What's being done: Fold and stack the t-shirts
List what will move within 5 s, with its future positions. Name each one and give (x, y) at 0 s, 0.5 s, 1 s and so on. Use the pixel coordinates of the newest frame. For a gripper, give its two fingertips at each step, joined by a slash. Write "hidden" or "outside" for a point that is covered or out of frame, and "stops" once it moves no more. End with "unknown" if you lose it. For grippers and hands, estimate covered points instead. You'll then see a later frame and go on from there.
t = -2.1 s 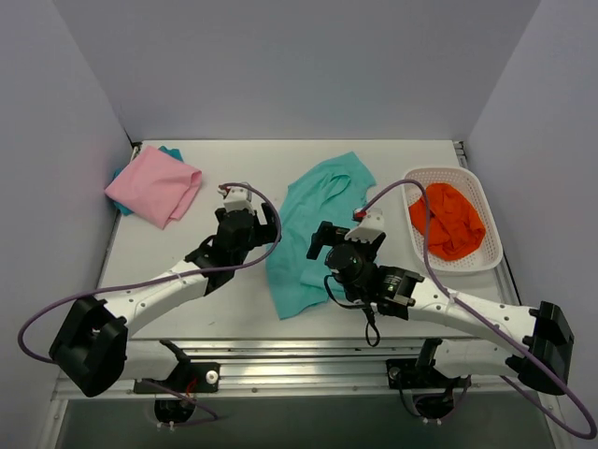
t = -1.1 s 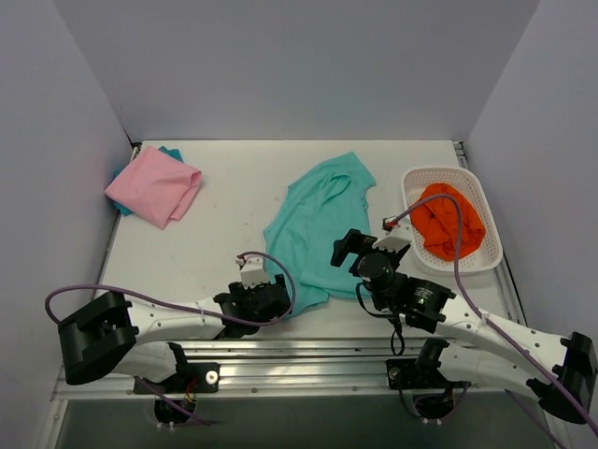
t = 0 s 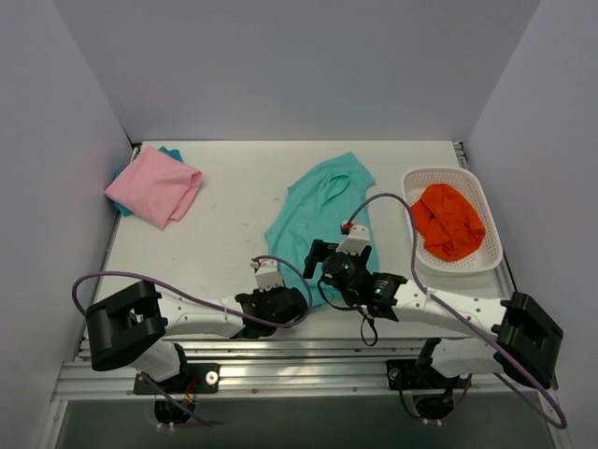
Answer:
teal t-shirt: (320, 234) (320, 234) (319, 234) (319, 233) (312, 230) (308, 230) (311, 235) (343, 248) (325, 258) (311, 234) (307, 223)
robot's left gripper: (286, 304)/(286, 304) (283, 302)/(283, 302) (280, 303)/(280, 303) (279, 303)/(279, 303) (271, 302)/(271, 302) (270, 300)/(270, 300) (267, 283)/(267, 283) (218, 228)/(218, 228) (202, 148)/(202, 148) (232, 143)/(232, 143) (228, 142)/(252, 135)
robot's right gripper: (306, 259)/(337, 262) (292, 271)/(321, 277) (289, 282)/(318, 287) (294, 271)/(320, 277) (304, 272)/(311, 274) (309, 273)/(309, 273) (341, 241)/(341, 241) (472, 214)/(472, 214) (438, 170)/(438, 170) (393, 157)/(394, 158) (365, 148)/(389, 163)

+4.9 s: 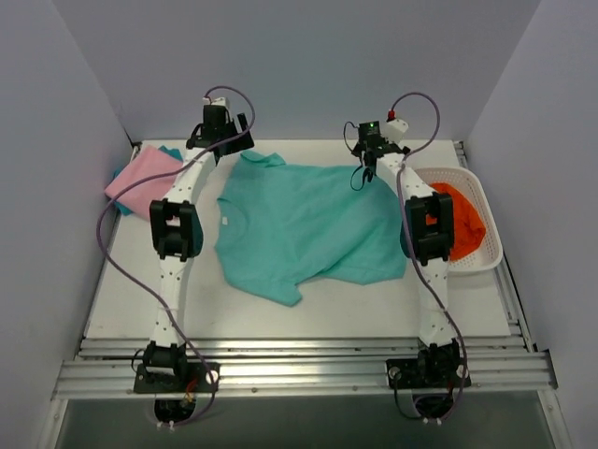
robot's left gripper: (230, 148)/(253, 141) (206, 160)/(237, 151) (246, 274)/(276, 268) (248, 292)/(278, 286) (238, 300)/(269, 293) (234, 292)/(264, 285) (230, 294)/(260, 286) (229, 291)/(258, 282) (235, 287)/(253, 281) (241, 272)/(241, 272) (209, 261)/(222, 253)
robot's right gripper: (364, 152)/(388, 167) (367, 164)/(394, 183) (355, 229)/(381, 246) (360, 243)/(385, 260) (359, 265)/(382, 283) (376, 259)/(397, 279) (379, 267)/(384, 272) (375, 270)/(384, 277) (375, 270)/(375, 270) (390, 263)/(390, 263) (392, 266)/(392, 266)

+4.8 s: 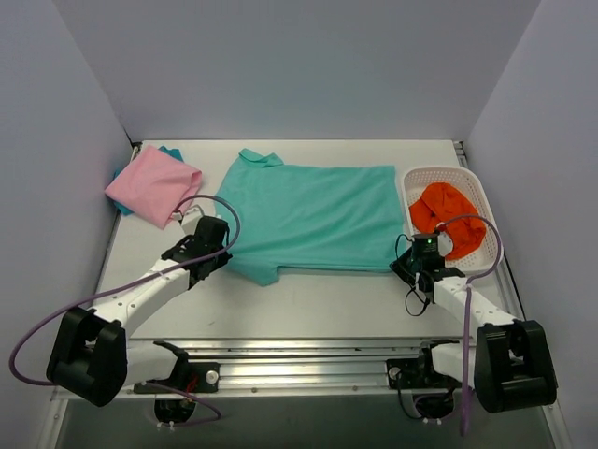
robot's left gripper: (220, 257)/(220, 257) (206, 268)/(232, 253) (230, 304)/(257, 294) (227, 311)/(253, 301) (243, 293)/(244, 293) (245, 253)/(245, 253) (230, 252)/(255, 242) (221, 267)/(247, 257) (237, 294)/(260, 286) (246, 284)/(268, 276) (246, 275)/(266, 267)
robot's right gripper: (392, 266)/(392, 266) (388, 256)/(405, 273) (374, 262)/(392, 277) (374, 262)/(393, 277) (373, 261)/(392, 276) (371, 259)/(390, 273) stops

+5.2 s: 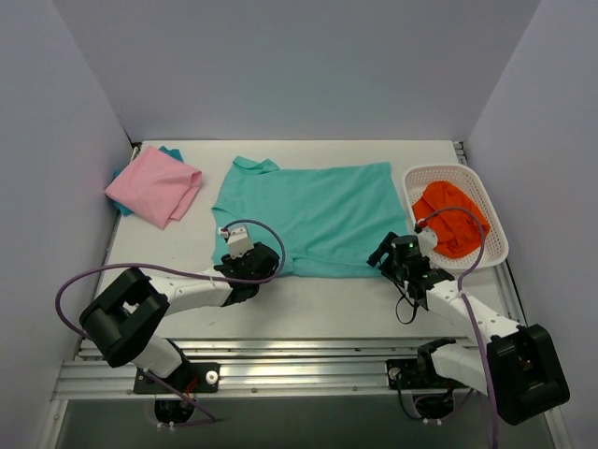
teal t-shirt: (307, 220) (307, 220) (307, 220) (305, 227) (303, 233) (303, 233) (303, 233) (305, 233) (306, 234) (308, 235) (312, 238)
robot's left gripper: (245, 274)/(265, 266) (255, 270)/(256, 270) (255, 266)/(256, 266) (259, 290)/(261, 290) (253, 323)/(272, 319) (245, 322)/(265, 316) (235, 321)/(256, 315) (230, 320)/(252, 314) (244, 324)/(261, 319) (260, 322)/(260, 322) (233, 314)/(233, 314)
robot's right gripper: (371, 258)/(389, 271) (371, 259)/(389, 271) (372, 257)/(389, 269) (377, 258)/(395, 271) (372, 268)/(392, 283) (382, 273)/(399, 291) (383, 257)/(398, 273) (395, 267)/(395, 267) (399, 267)/(399, 267) (400, 268)/(400, 268) (404, 270)/(404, 270)

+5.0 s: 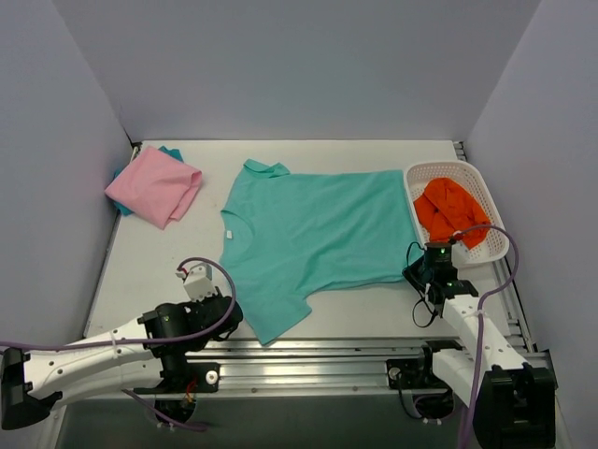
teal t-shirt: (312, 239) (312, 239) (312, 239) (312, 239) (312, 239) (313, 235) (315, 228) (317, 223) (319, 216) stops
white perforated basket: (456, 213) (456, 213) (456, 213) (456, 213) (456, 213) (456, 213) (456, 213) (456, 213) (468, 210) stops
orange t-shirt: (451, 215) (451, 215) (451, 215) (451, 215) (451, 215) (451, 215) (451, 215) (451, 215) (461, 214) (466, 213) (466, 213)
robot's left gripper: (232, 314)/(232, 314) (234, 326)/(254, 321) (246, 327)/(261, 323) (251, 328)/(265, 324) (266, 323)/(266, 323) (257, 317)/(257, 317) (238, 284)/(238, 284) (243, 255)/(243, 255) (233, 211)/(255, 198) (220, 188)/(243, 176) (222, 239)/(246, 230)
robot's right gripper: (404, 271)/(404, 271) (404, 274)/(404, 274) (404, 275)/(404, 275) (404, 275)/(404, 275) (404, 276)/(404, 276) (404, 274)/(404, 274) (405, 264)/(405, 264) (402, 250)/(402, 250) (387, 194)/(403, 213) (385, 177)/(406, 198) (290, 219)/(310, 225)

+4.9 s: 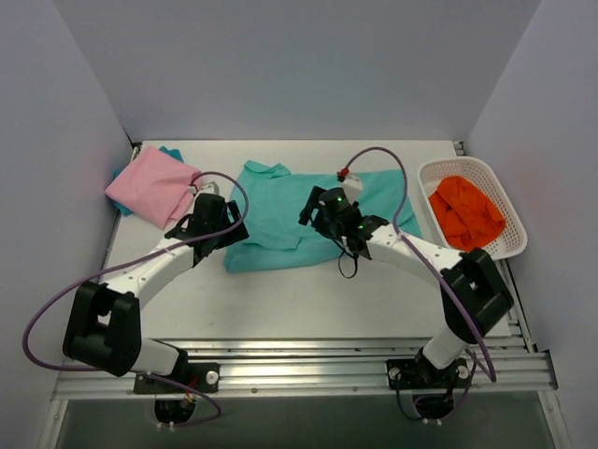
robot's left gripper: (222, 240)/(247, 231) (217, 236)/(241, 226) (220, 236)/(243, 227) (220, 236)/(243, 227) (220, 236)/(243, 227) (221, 237)/(244, 228) (221, 237)/(244, 228) (221, 238)/(244, 229) (221, 240)/(244, 231) (226, 239)/(249, 231) (242, 228)/(261, 222)
robot's right gripper: (303, 213)/(324, 221) (276, 228)/(296, 233) (283, 239)/(303, 245) (274, 236)/(293, 241) (272, 240)/(290, 245) (277, 245)/(295, 250) (277, 245)/(286, 248) (281, 240)/(281, 240) (287, 197)/(304, 206) (287, 201)/(309, 212) (309, 196)/(332, 208)

